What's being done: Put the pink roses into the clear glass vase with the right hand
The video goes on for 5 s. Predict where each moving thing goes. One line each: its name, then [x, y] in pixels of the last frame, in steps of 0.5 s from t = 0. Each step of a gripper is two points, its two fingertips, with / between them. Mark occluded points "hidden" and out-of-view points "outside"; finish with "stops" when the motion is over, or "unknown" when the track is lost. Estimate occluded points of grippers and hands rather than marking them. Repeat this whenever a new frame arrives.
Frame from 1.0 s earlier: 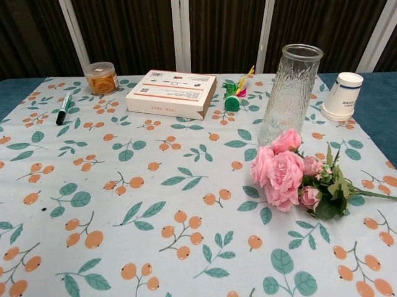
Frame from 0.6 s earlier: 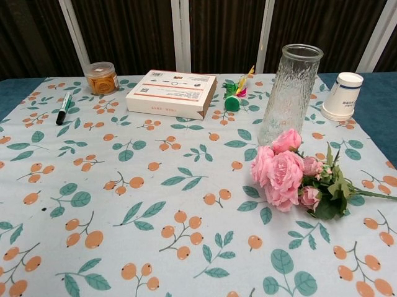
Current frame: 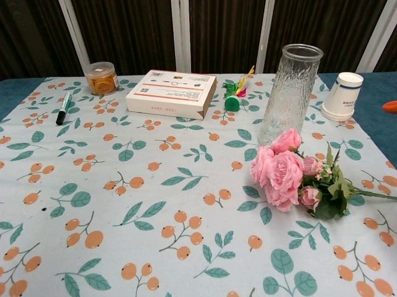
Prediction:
pink rose bouquet: [308, 177] [308, 177] [308, 177] [312, 176] [328, 99] [373, 39] [332, 17] [305, 20] [305, 19] [307, 28] [309, 32]
orange-tipped robot gripper: [383, 107]/[396, 173] [306, 135]/[329, 203] [286, 143]/[300, 208] [291, 156]/[298, 196] [308, 96]/[311, 122] outside outside outside outside [299, 0]/[294, 0] [297, 4]/[288, 5]

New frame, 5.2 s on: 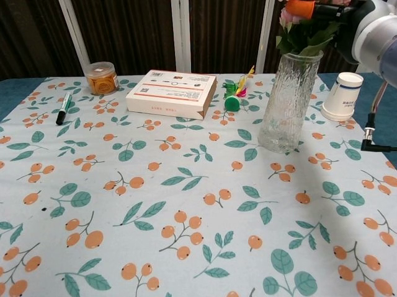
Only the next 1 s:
pink rose bouquet: [310, 33] [317, 34] [320, 35]
orange-tipped robot gripper: [297, 5]/[286, 6] [330, 16]/[325, 26] [379, 83]/[381, 121]

